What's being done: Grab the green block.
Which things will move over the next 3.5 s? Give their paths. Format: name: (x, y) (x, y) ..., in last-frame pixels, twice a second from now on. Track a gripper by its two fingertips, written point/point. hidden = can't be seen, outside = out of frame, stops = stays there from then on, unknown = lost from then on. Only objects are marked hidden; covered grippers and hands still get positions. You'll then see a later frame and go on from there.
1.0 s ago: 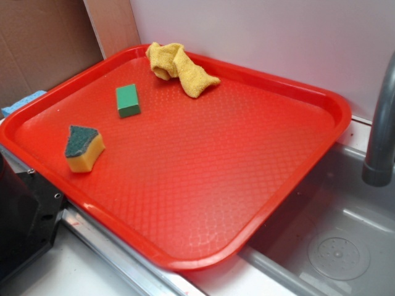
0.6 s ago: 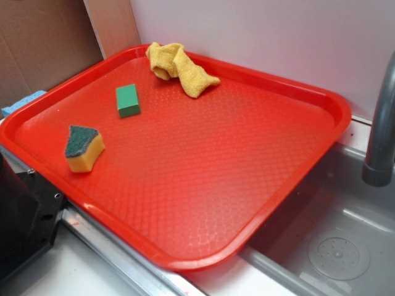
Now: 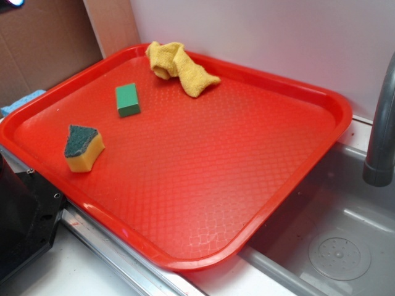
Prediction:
green block: (128, 101) (128, 101) (128, 101) (128, 101) (129, 101) (128, 103) (126, 75) (123, 47)
robot's right gripper: (22, 8)/outside (59, 38)/(106, 20) (80, 65)/(124, 51) (96, 87)/(138, 75) (107, 103)/(146, 93) (116, 104)/(144, 97) (111, 79)/(142, 75) (121, 42)/(154, 41)

